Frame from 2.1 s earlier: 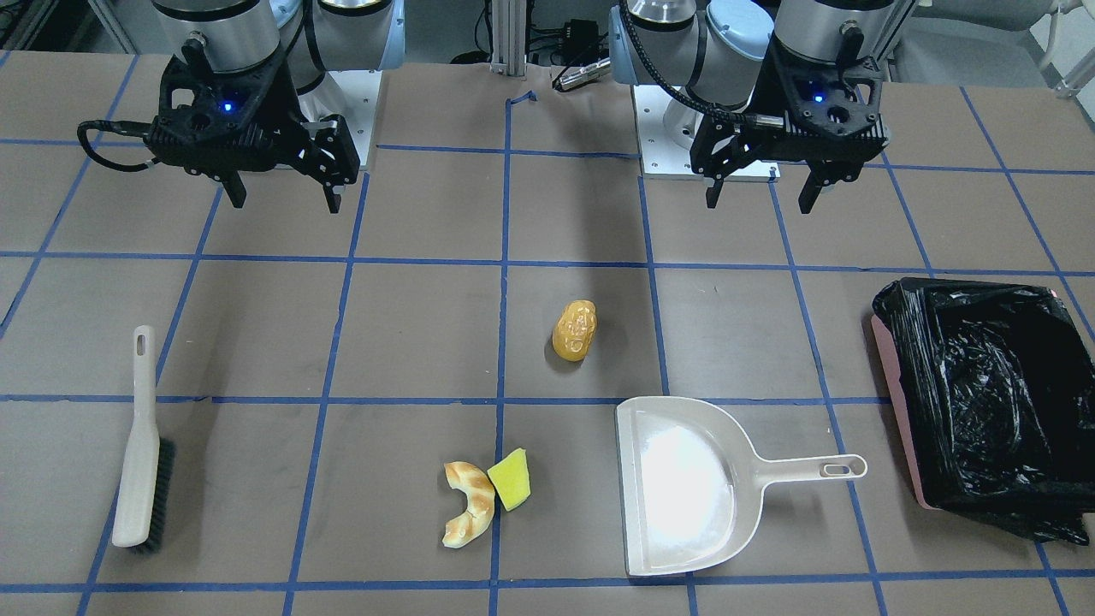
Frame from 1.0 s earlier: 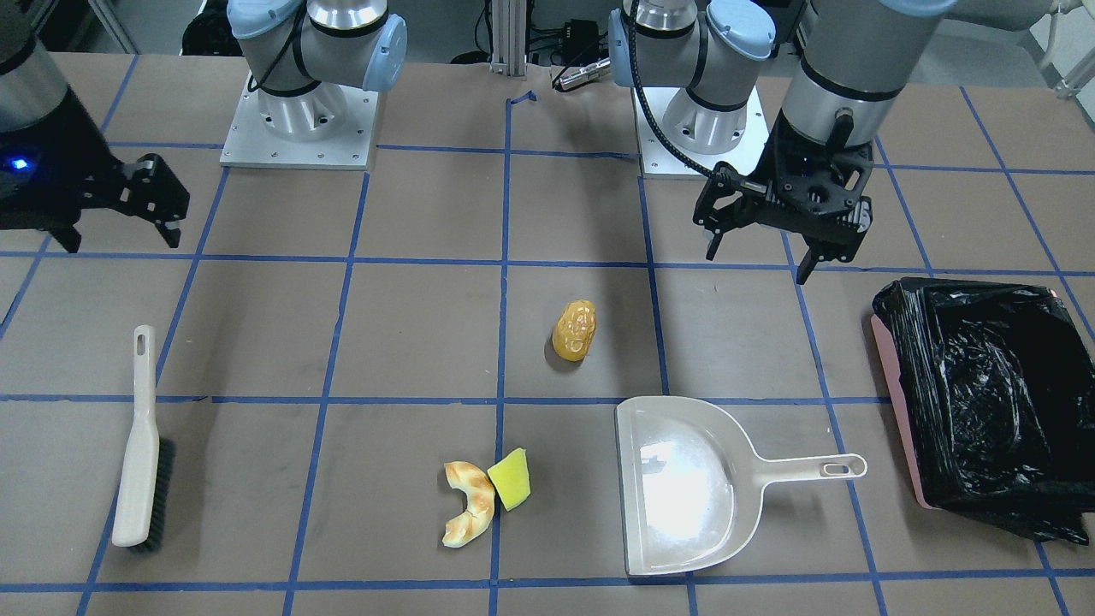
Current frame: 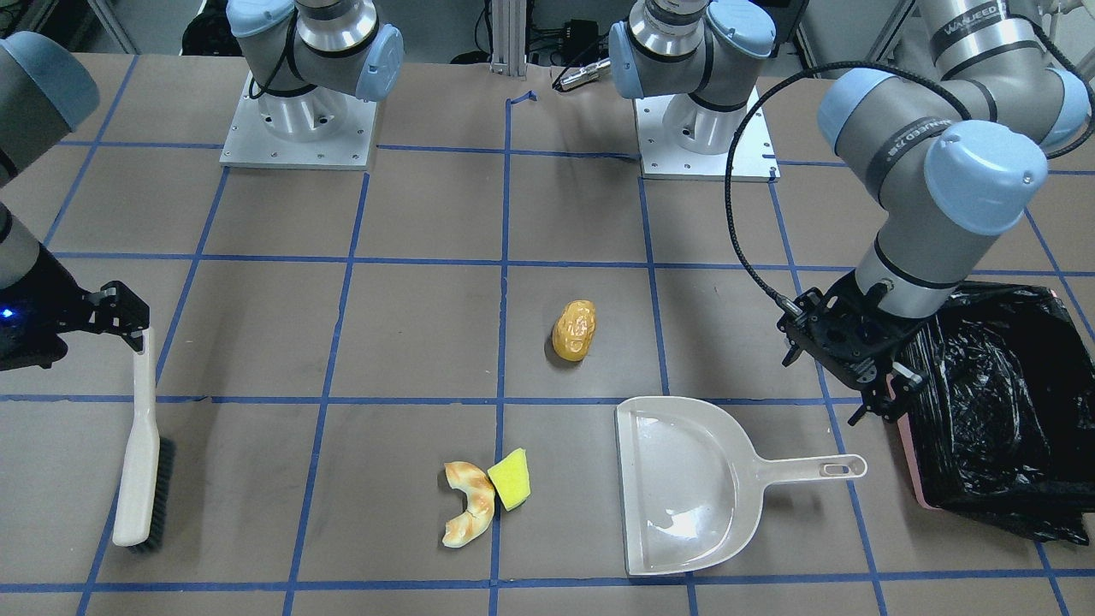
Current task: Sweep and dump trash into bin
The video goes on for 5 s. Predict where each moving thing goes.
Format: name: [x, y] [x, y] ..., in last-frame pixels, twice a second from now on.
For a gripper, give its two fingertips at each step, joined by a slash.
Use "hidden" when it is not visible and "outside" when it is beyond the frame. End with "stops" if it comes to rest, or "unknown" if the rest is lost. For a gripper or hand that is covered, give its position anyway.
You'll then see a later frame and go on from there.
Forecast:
white hand brush: [142, 445] [142, 445] [142, 445] [142, 445] [143, 443] [143, 442] [144, 440] [177, 451] [262, 466] [367, 481] [431, 475]
white dustpan: [712, 483] [712, 483] [712, 483] [712, 483] [711, 487] [710, 491] [709, 495] [695, 490] [684, 485] [676, 481] [675, 481]
curved croissant piece: [469, 503] [469, 503] [469, 503] [469, 503] [469, 503] [469, 503] [469, 503] [469, 503] [469, 503] [469, 503] [499, 503]
yellow sponge piece: [510, 479] [510, 479] [510, 479] [510, 479] [510, 479] [510, 479] [510, 479] [510, 479] [510, 479] [510, 479] [540, 479]
robot's left gripper: [847, 420]/[787, 367] [842, 469]/[803, 406] [817, 491]/[788, 428] [804, 496]/[778, 433] [798, 495]/[775, 439] [793, 487]/[778, 450] [790, 482]/[780, 459] [775, 478]/[766, 456] [757, 471]/[749, 449] stops
robot's right gripper: [138, 347]/[54, 362] [165, 368]/[89, 383] [174, 376]/[106, 390] [169, 374]/[114, 384] [169, 374]/[118, 383] [166, 375]/[125, 382] [156, 372]/[137, 375] [180, 382]/[159, 384] [293, 385]/[273, 387] [382, 395]/[363, 397] [440, 390]/[422, 391]

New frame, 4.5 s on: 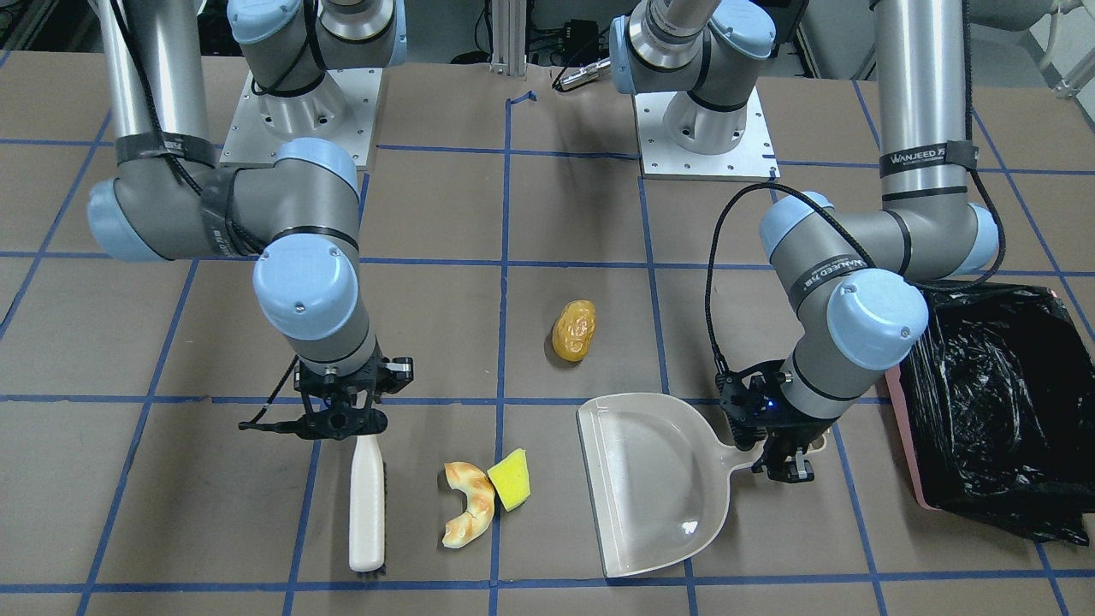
white hand brush: [366, 481] [430, 475] [495, 469] [566, 469] [605, 465] [583, 452] [548, 425] [491, 372] [494, 340] [523, 317] [563, 311]
white dustpan: [676, 481] [675, 481] [674, 481] [674, 481] [675, 480] [678, 477] [686, 459] [704, 414] [705, 381] [698, 353] [693, 338]
orange potato-like lump: [575, 330] [575, 330] [575, 330] [575, 330] [575, 330] [575, 330] [575, 330] [575, 330] [575, 330] [575, 330] [600, 335]
curved croissant piece: [469, 503] [499, 503] [530, 503] [579, 515] [613, 521] [620, 520] [632, 501] [651, 456] [653, 421] [647, 391] [653, 379]
yellow sponge piece: [510, 479] [539, 479] [570, 479] [619, 464] [652, 455] [654, 453] [663, 437] [685, 397] [686, 367] [680, 340] [676, 326]
robot's left gripper: [753, 470]/[746, 448] [752, 470]/[745, 448] [752, 470]/[744, 448] [752, 469]/[744, 447] [752, 469]/[745, 447] [752, 470]/[744, 447] [759, 463]/[752, 441] [777, 423]/[771, 401] [782, 371]/[777, 351] [763, 343]/[760, 324] [763, 340]/[759, 322]
robot's right gripper: [382, 395]/[363, 397] [440, 390]/[422, 391] [510, 390]/[493, 389] [596, 393]/[578, 391] [644, 385]/[627, 382] [647, 363]/[629, 359] [572, 359]/[553, 355] [511, 306]/[493, 302] [533, 257]/[518, 252] [552, 242]/[538, 238] [585, 260]/[570, 256]

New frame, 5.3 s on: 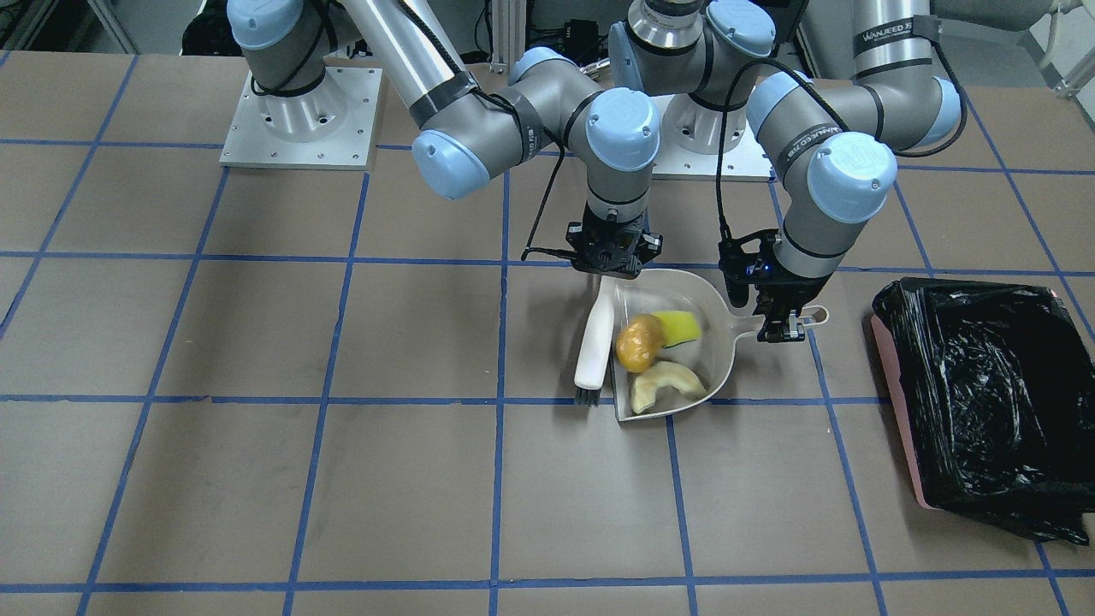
white hand brush: [599, 322] [612, 324] [578, 335] [442, 365] [305, 396] [237, 415] [188, 431] [138, 447] [127, 450] [134, 448] [137, 448]
white dustpan: [691, 339] [696, 344] [720, 347] [782, 345] [845, 343] [912, 319] [980, 289] [1048, 259] [1071, 268] [1074, 294] [1068, 310]
orange potato-like lump: [638, 342] [653, 342] [683, 341] [746, 335] [808, 330] [885, 308] [965, 282] [1046, 256] hidden hidden hidden
curved croissant piece: [667, 385] [679, 388] [709, 389] [778, 387] [846, 385] hidden hidden hidden hidden [1086, 344] [978, 404]
yellow sponge piece: [676, 327] [691, 332] [721, 334] [784, 328] [847, 323] hidden hidden hidden hidden [1079, 289] [1049, 321]
robot's left gripper: [760, 340]/[756, 321] [763, 343]/[759, 324] [776, 349]/[771, 329] [791, 356]/[785, 337] [896, 338]/[883, 317] [1072, 261]/[1051, 243] outside outside outside outside outside
robot's right gripper: [618, 270]/[603, 267] [652, 269]/[637, 266] [624, 272]/[608, 269] [538, 281]/[521, 278] [366, 309]/[345, 307] [224, 351]/[203, 348] [180, 373]/[159, 372] [156, 377]/[136, 376] [161, 381]/[142, 380] stops

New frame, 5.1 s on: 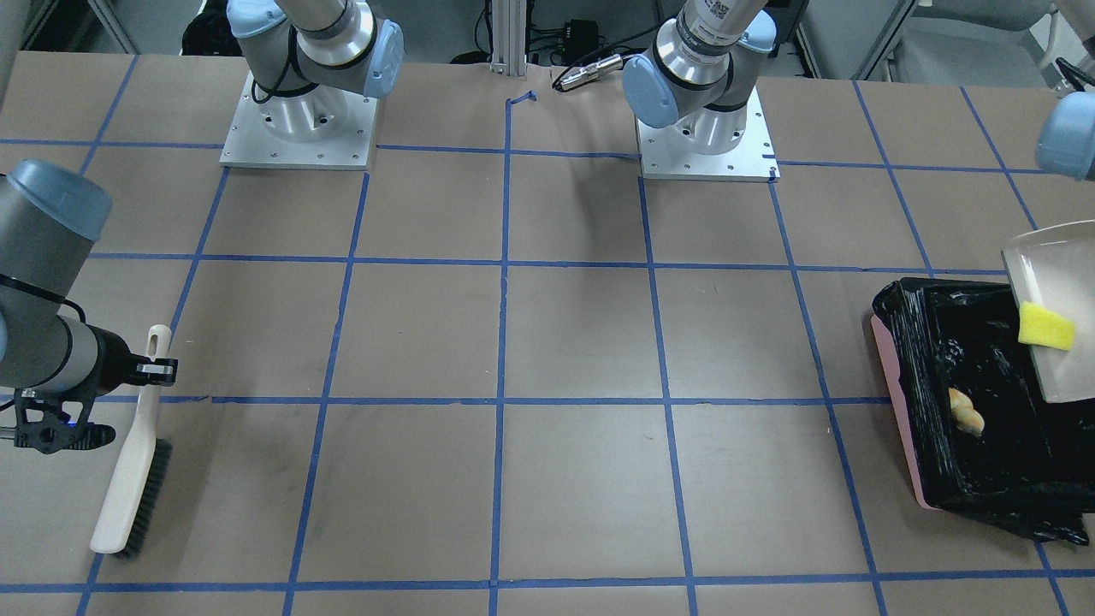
white dustpan: [1068, 311] [1066, 318] [1065, 324] [1065, 339] [1067, 392] [1015, 435] [909, 467] [804, 499] [749, 498] [723, 488] [705, 478]
yellow sponge piece: [1045, 325] [1034, 344] [1024, 363] [1015, 378] hidden hidden hidden hidden hidden hidden [1018, 382]
robot's left gripper: outside outside outside outside outside outside [1052, 486]/[1032, 461] [890, 505]/[877, 479] [833, 513]/[826, 487] [799, 507]/[796, 482] [783, 497]/[780, 474]
robot's right gripper: [169, 378]/[149, 377] [182, 378]/[131, 375] [168, 383]/[102, 378] [126, 339]/[37, 331] [191, 267]/[95, 263] [233, 247]/[139, 243] [264, 238]/[170, 237] stops

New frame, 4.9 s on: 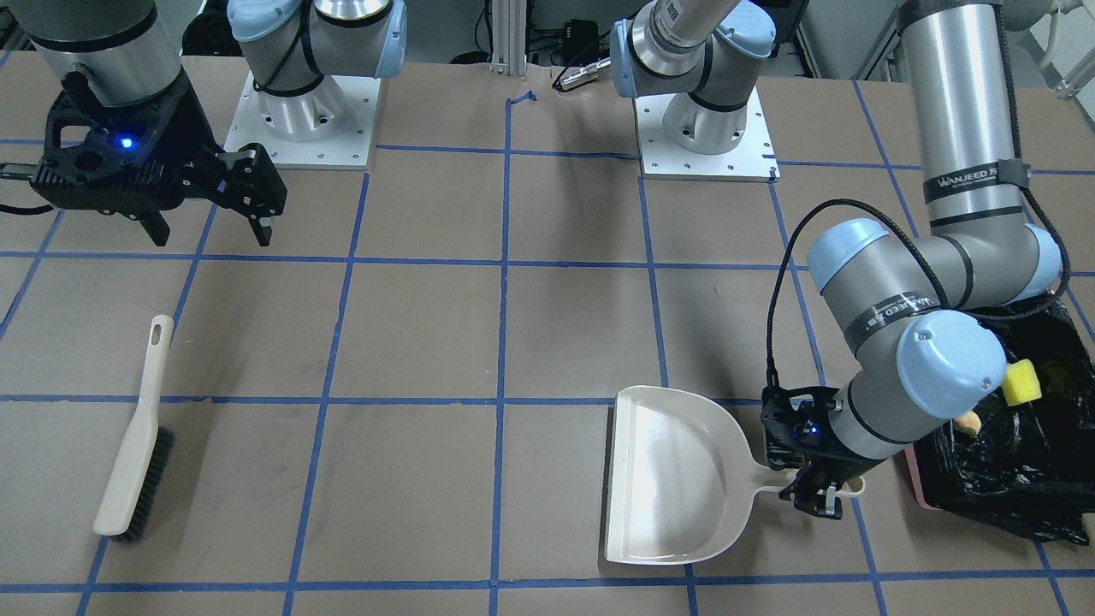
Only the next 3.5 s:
robot's left gripper: [782, 498]/[780, 474] [790, 497]/[786, 471] [808, 508]/[791, 439] [806, 459]/[765, 389] [812, 389]/[735, 339] [817, 270]/[729, 238] [816, 199]/[727, 185] [812, 192]/[727, 183]

